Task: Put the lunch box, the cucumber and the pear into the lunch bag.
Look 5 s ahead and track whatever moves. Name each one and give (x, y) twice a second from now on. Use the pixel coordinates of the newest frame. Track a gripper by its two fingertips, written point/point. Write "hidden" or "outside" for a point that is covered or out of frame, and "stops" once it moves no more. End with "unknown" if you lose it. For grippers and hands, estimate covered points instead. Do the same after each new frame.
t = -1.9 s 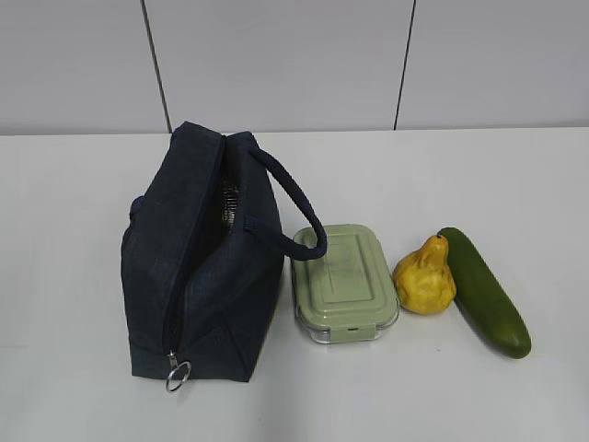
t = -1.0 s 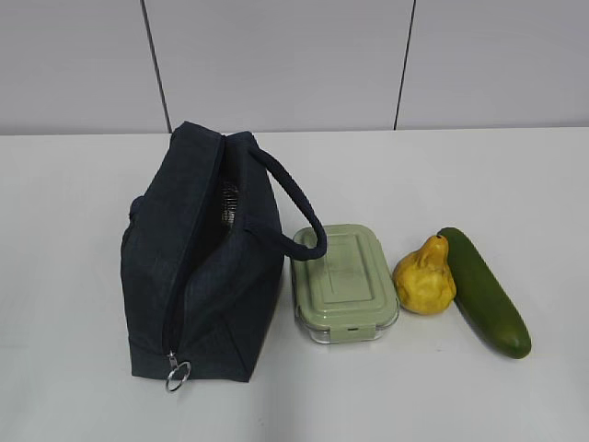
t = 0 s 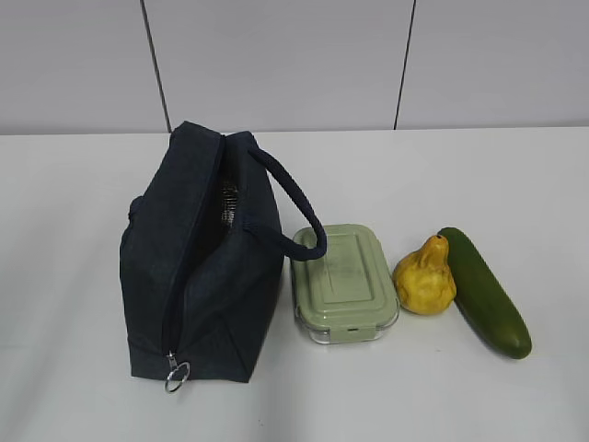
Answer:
green cucumber: (484, 293) (484, 293) (484, 293) (484, 293) (484, 293) (484, 293) (480, 292) (473, 291) (476, 288) (486, 253) (427, 157)
robot's left gripper: outside outside (64, 144)/(94, 140) (64, 149)/(95, 146) (64, 146)/(94, 143) (64, 145)/(94, 142) (63, 144)/(93, 141) (61, 144)/(91, 143) (67, 173)/(94, 170) (114, 233)/(147, 236) (146, 250)/(147, 250)
robot's right gripper: outside outside (518, 217)/(556, 217) (501, 258)/(535, 260) (495, 282)/(526, 278) (487, 302)/(518, 299) (480, 316)/(512, 315) (479, 330)/(499, 327) (482, 329)/(501, 329) (489, 288)/(509, 286) (455, 197)/(474, 200)

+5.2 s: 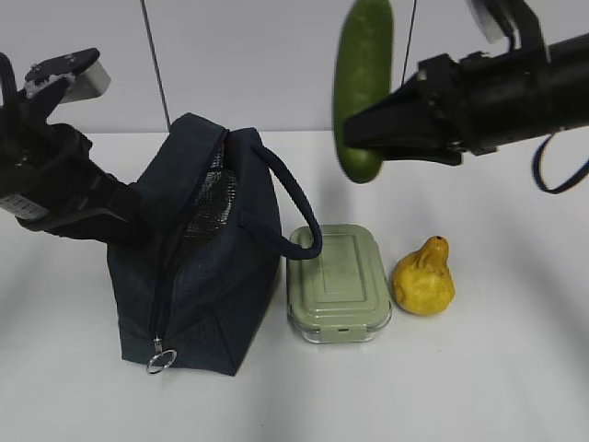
green cucumber: (363, 87) (234, 92) (220, 150) (235, 210) hidden hidden hidden hidden hidden hidden hidden
robot's right gripper: (353, 138)/(368, 147) (206, 144)/(229, 155) (189, 193)/(211, 203) (223, 270)/(246, 271) (201, 285)/(239, 287) (235, 225)/(266, 222) (297, 176)/(311, 168) (322, 155)/(342, 145) (385, 197)/(415, 184) (428, 226)/(460, 222) (431, 225)/(465, 222)

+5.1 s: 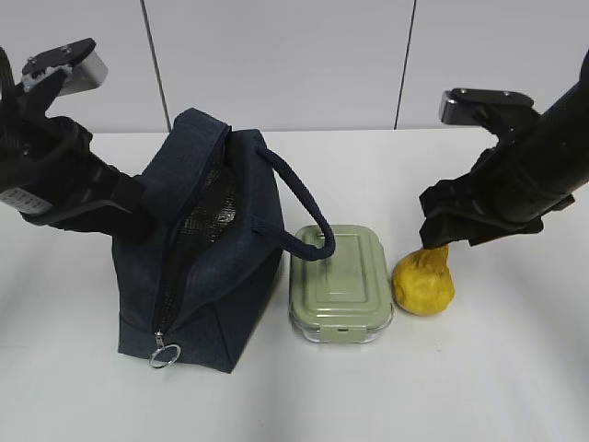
yellow pear: (423, 280) (423, 280) (418, 250) (408, 196) (399, 142) (289, 178) (214, 220) (212, 261) hidden hidden hidden
robot's right gripper: (425, 238)/(464, 234) (415, 253)/(456, 249) (405, 252)/(444, 249) (416, 254)/(431, 253) (402, 116)/(417, 116) (229, 126)/(245, 125) (215, 184)/(230, 180) (201, 166)/(240, 156) (353, 163)/(386, 169) (373, 251)/(405, 254) (358, 260)/(392, 268)

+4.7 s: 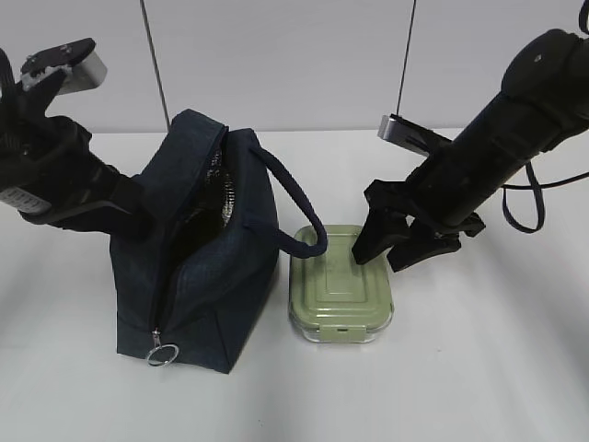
green-lidded lunch box: (341, 283) (339, 282) (338, 282) (338, 282) (338, 282) (337, 282) (333, 283) (383, 191) (300, 89) (267, 128) (241, 179)
robot's right gripper: (359, 255)/(390, 261) (362, 266)/(394, 281) (355, 256)/(382, 274) (355, 262)/(381, 279) (355, 263)/(382, 278) (353, 283)/(379, 298) (354, 289)/(369, 299) (410, 198)/(426, 207) (338, 96)/(352, 112) (245, 127)/(268, 137) (288, 220)/(313, 222)

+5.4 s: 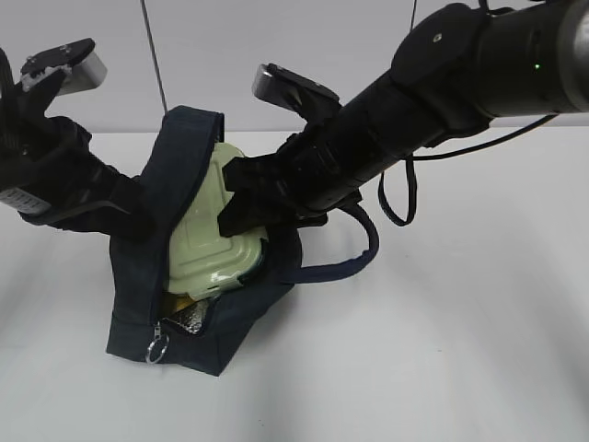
dark blue lunch bag: (201, 247) (193, 247) (186, 248) stops
green-lidded lunch box: (217, 224) (202, 241) (189, 256) (189, 256) hidden hidden hidden hidden hidden hidden hidden
yellow pear: (188, 295) (182, 298) (177, 300) stops
robot's left gripper: (148, 227)/(148, 227) (147, 228)/(147, 228) (142, 235)/(142, 235) (141, 235)/(143, 235) (112, 195)/(137, 198) (68, 254)/(94, 261) (43, 234)/(70, 244) (42, 242)/(69, 252) (42, 243)/(69, 253) (44, 251)/(71, 261) (44, 251)/(71, 261)
robot's right gripper: (227, 224)/(253, 225) (199, 219)/(243, 220) (193, 176)/(238, 175) (209, 169)/(251, 162) (244, 191)/(284, 179) (249, 318)/(279, 286) (248, 410)/(268, 369) outside/(225, 384) (207, 425)/(224, 375) (200, 430)/(217, 381) outside/(217, 413)

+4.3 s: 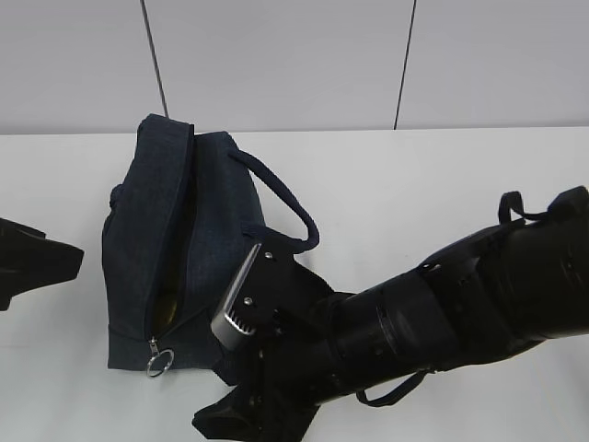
robot's right gripper: (200, 430)/(217, 381) (192, 436)/(210, 387) outside/(273, 405) (231, 412)/(262, 374) outside/(195, 401) (143, 423)/(183, 376) (143, 400)/(185, 358) (136, 403)/(177, 359) (132, 406)/(173, 362) (117, 410)/(157, 366) (129, 418)/(167, 372)

